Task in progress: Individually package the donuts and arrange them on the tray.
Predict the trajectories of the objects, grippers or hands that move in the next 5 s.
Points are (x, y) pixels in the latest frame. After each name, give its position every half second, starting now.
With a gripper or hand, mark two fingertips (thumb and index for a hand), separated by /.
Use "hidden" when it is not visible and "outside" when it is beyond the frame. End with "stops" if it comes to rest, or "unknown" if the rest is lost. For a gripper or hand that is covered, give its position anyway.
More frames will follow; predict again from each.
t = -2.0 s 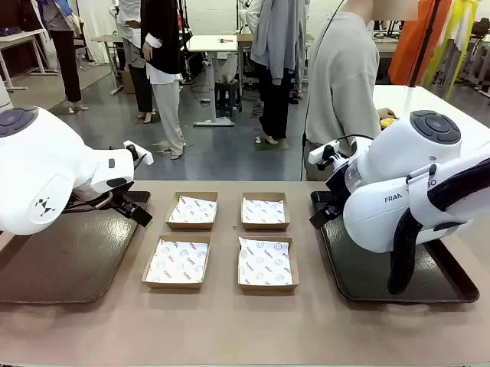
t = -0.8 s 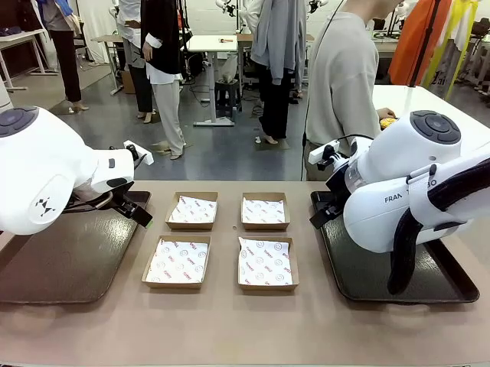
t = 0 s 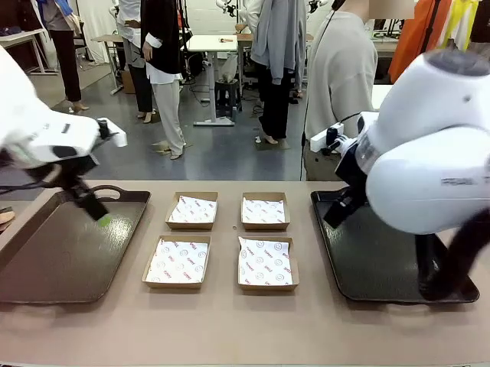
small black serving tray: hidden (404, 127) (403, 121) (396, 123) (367, 127) (317, 129) (266, 130) (244, 143) (224, 148) (218, 153) (218, 158)
chocolate frosted donut: hidden hidden hidden (373, 119) (342, 121) (297, 119) (253, 118) (234, 127) (214, 132) (202, 138) (199, 144)
yellow frosted donut: hidden (390, 117) (388, 111) (383, 112) (363, 117) (323, 119) (284, 122) (266, 134) (250, 138) (242, 140) (239, 144)
red frosted donut: hidden hidden hidden (401, 124) (362, 128) (305, 128) (248, 127) (221, 138) (201, 144) (195, 153) (194, 159)
purple striped donut: hidden hidden hidden (410, 116) (382, 124) (332, 127) (281, 131) (255, 145) (241, 150) (238, 155) (238, 160)
hand on the left: outside outside outside (383, 127)/(386, 135) (338, 126)/(338, 134) (283, 122)/(279, 129) (227, 119)/(219, 124) (203, 129)/(195, 132) (181, 136)/(171, 139) (168, 145)/(158, 148) (164, 154)/(155, 158)
hand on the right: outside (387, 109)/(394, 109) (390, 101)/(399, 104) (397, 106)/(405, 108) (385, 116)/(392, 118) (346, 122)/(354, 127) (308, 128)/(316, 136) (287, 141)/(296, 151) (278, 148)/(284, 156) (275, 150)/(281, 156) (273, 153)/(279, 158)
robot's left gripper: (108, 221)/(87, 198) (58, 230)/(40, 205) (63, 232)/(45, 208) (43, 200)/(36, 216) (4, 139)/(22, 185) (10, 166)/(16, 209) (16, 197)/(17, 235) stops
robot's right gripper: (357, 203)/(330, 226) (392, 204)/(362, 232) (380, 209)/(348, 229) (441, 189)/(431, 164) outside (476, 205)/(485, 158) (484, 232)/(486, 190) (486, 236)/outside stops

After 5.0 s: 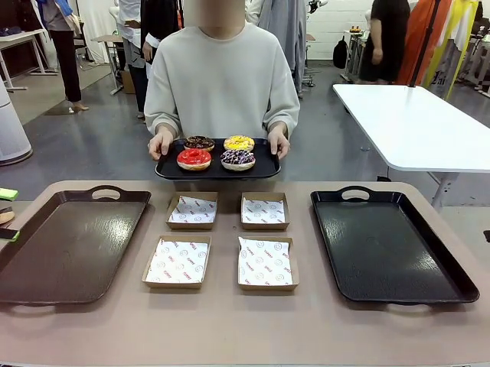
small black serving tray: (218, 158) (218, 155) (227, 149) (235, 144) (241, 141) (241, 139) stops
chocolate frosted donut: (199, 144) (199, 141) (209, 135) (218, 131) (222, 127) stops
yellow frosted donut: (239, 144) (239, 141) (247, 136) (255, 132) (259, 129) (259, 127) stops
red frosted donut: (194, 159) (194, 156) (203, 149) (213, 143) (219, 139) stops
purple striped donut: (238, 160) (238, 156) (246, 150) (253, 145) (258, 141) stops
hand on the left: (164, 154)/(155, 158) (165, 151)/(156, 154) (175, 143)/(167, 146) (185, 137)/(178, 141) (191, 135)/(184, 138) stops
hand on the right: (273, 153)/(279, 158) (274, 149)/(279, 154) (280, 144)/(287, 150) (285, 141)/(294, 147) (289, 140)/(298, 145) (288, 138)/(297, 144) (286, 134)/(296, 140) (289, 135)/(295, 139) (290, 135)/(295, 140) (290, 135)/(295, 140) outside
robot's right gripper: (487, 236)/outside (487, 236)/outside (487, 236)/outside (473, 214)/(472, 174) (378, 158)/(356, 125) (329, 191)/(297, 174) (320, 207)/(285, 198) (320, 214)/(284, 208) (322, 216)/(286, 210) (322, 215)/(287, 209) (312, 199)/(279, 197)

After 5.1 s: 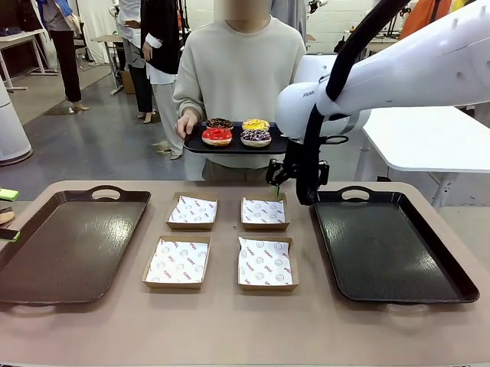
small black serving tray: (238, 138) (238, 139) (237, 140) (237, 141) (236, 141) (236, 140) (235, 139) (236, 140) (237, 142) (236, 145) (235, 147)
chocolate frosted donut: (219, 125) (219, 126) (220, 127) (218, 128) (217, 128) (217, 127) (217, 126) (218, 126) (219, 127) (214, 110) (250, 133)
red frosted donut: (217, 137) (216, 138) (216, 140) (214, 141) (214, 141) (214, 140) (214, 138) (215, 139) (215, 142) (215, 146) (213, 148)
purple striped donut: (256, 138) (255, 140) (255, 141) (253, 142) (253, 141) (253, 140) (253, 139) (254, 140) (254, 142) (253, 146) (252, 148)
paper-lined cardboard box: (265, 211) (265, 211) (265, 211) (265, 211) (268, 213) (266, 205) (269, 174) (270, 158) stops
hand on the left: (188, 133)/(183, 137) (189, 135)/(183, 138) (189, 137)/(183, 140) (188, 138)/(181, 141) (188, 138)/(181, 141) (189, 137)/(181, 140) (190, 135)/(181, 138) (194, 121)/(181, 135) (217, 128)/(230, 127) (211, 113)/(226, 107) (245, 134)/(264, 126)
robot's right gripper: (309, 197)/(277, 196) (304, 203)/(274, 203) (294, 210)/(276, 211) (292, 210)/(277, 210) (286, 209)/(286, 209) (286, 203)/(286, 203) (293, 168)/(292, 168) (293, 151)/(293, 151) stops

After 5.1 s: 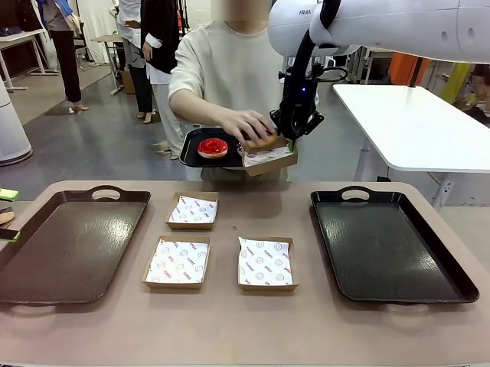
chocolate frosted donut: (260, 140) (268, 154) (269, 154) (280, 153) (327, 156) (357, 176) (359, 187) (361, 198) stops
paper-lined cardboard box: (269, 156) (269, 158) (270, 157) (283, 154) (335, 156) (365, 176) (367, 186) (370, 197) (371, 201) stops
hand on the left: (254, 141)/(274, 132) (252, 147)/(275, 143) (204, 132)/(214, 128) (179, 144)/(171, 146) (178, 143)/(171, 145) (182, 140)/(176, 142) (187, 135)/(180, 139) (191, 130)/(185, 136) stops
hand on the right: outside outside outside (277, 140)/(283, 146) (279, 143)/(285, 147) (282, 141)/(288, 146) (284, 140)/(290, 145) (286, 139)/(292, 143) stops
robot's left gripper: (16, 199)/(17, 236) (16, 199)/(17, 236) (16, 199)/(17, 236) (32, 188)/(26, 222) (96, 150)/(74, 177) (150, 162)/(119, 175) (173, 178)/(142, 184) (185, 196)/(154, 197) (188, 210)/(158, 205) stops
robot's right gripper: (293, 149)/(292, 149) (293, 149)/(292, 149) (293, 149)/(292, 149) (299, 146)/(298, 146) (363, 147)/(363, 147) (388, 174)/(388, 174) (396, 192)/(395, 192) (392, 198)/(392, 198) stops

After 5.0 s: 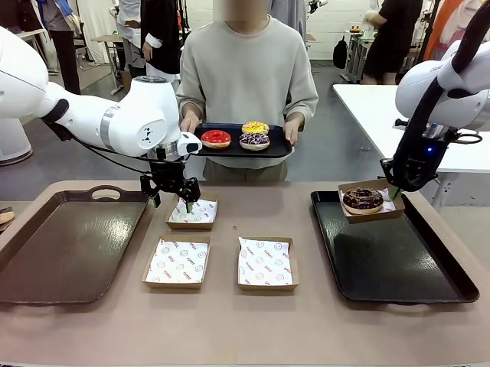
chocolate frosted donut: (363, 201) (360, 205) (361, 207) (363, 210) (361, 212) stops
paper-lined cardboard box: (371, 201) (368, 203) (369, 205) (371, 208) (369, 211) stops
paper-lined cardboard box: (192, 211) (192, 211) (192, 211) (192, 211) (192, 211) (192, 211) (192, 211) (194, 211) (196, 203) (203, 187) (210, 173)
hand on the left: (191, 132)/(184, 135) (191, 133)/(184, 136) (191, 134)/(185, 137) (191, 133)/(185, 137) (191, 133)/(185, 136) (192, 133)/(185, 136) (194, 134)/(186, 135) (194, 133)/(186, 135) (194, 133)/(186, 136) (207, 132)/(203, 132) (227, 128)/(233, 124)
robot's left gripper: (188, 210)/(159, 205) (183, 208)/(153, 204) (182, 205)/(153, 201) (185, 207)/(157, 203) (188, 204)/(159, 202) (178, 209)/(172, 209) (176, 209)/(173, 209) (174, 209)/(174, 209) (175, 201)/(175, 201) (180, 171)/(180, 171) (190, 156)/(190, 156)
robot's right gripper: (393, 197)/(392, 197) (388, 200)/(387, 199) (389, 200)/(389, 200) (390, 206)/(389, 206) (387, 208)/(387, 208) (398, 208)/(376, 204) (400, 207)/(372, 202) (402, 206)/(371, 200) (393, 192)/(366, 178) (447, 183)/(429, 155) (486, 198)/(477, 165)

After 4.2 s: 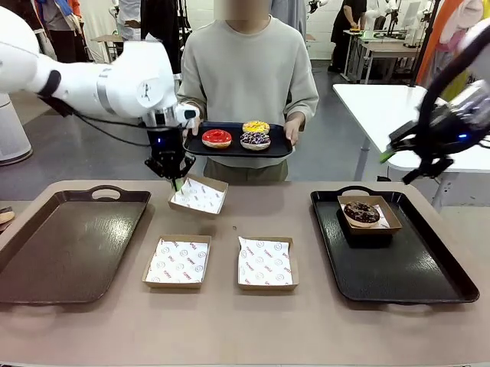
small black serving tray: (239, 140) (239, 141) (239, 141) (239, 143) (240, 144) (241, 145) (243, 146) (242, 146) (237, 149) stops
yellow frosted donut: (256, 128) (256, 129) (256, 129) (256, 131) (246, 134) (226, 144) (220, 163) (220, 165) (220, 165) (214, 165) (196, 164)
paper-lined cardboard box: (198, 196) (205, 182) (212, 168) (215, 162) (215, 162) (215, 162) (215, 164) (215, 165) (215, 165) (208, 165) (190, 164)
hand on the left: (194, 134)/(185, 136) (215, 130)/(215, 129) (235, 126)/(245, 121) (246, 129)/(261, 125) (237, 133)/(253, 129) (214, 139)/(232, 135) (210, 153)/(226, 155) (192, 134)/(185, 141) (188, 141)/(181, 146) (186, 144)/(179, 147) (187, 141)/(180, 142)
robot's left gripper: (177, 189)/(176, 189) (184, 163)/(184, 163) (192, 155)/(192, 155) (193, 155)/(192, 155) (193, 155)/(192, 155) (193, 155)/(192, 155) (193, 155)/(192, 155) (193, 155)/(192, 155) (193, 155)/(192, 155) (193, 155)/(192, 155) (173, 155)/(172, 155)
robot's right gripper: (405, 182)/(382, 162) (469, 190)/(454, 159) outside/(488, 168) outside outside outside outside outside outside outside (475, 186)/(467, 152)

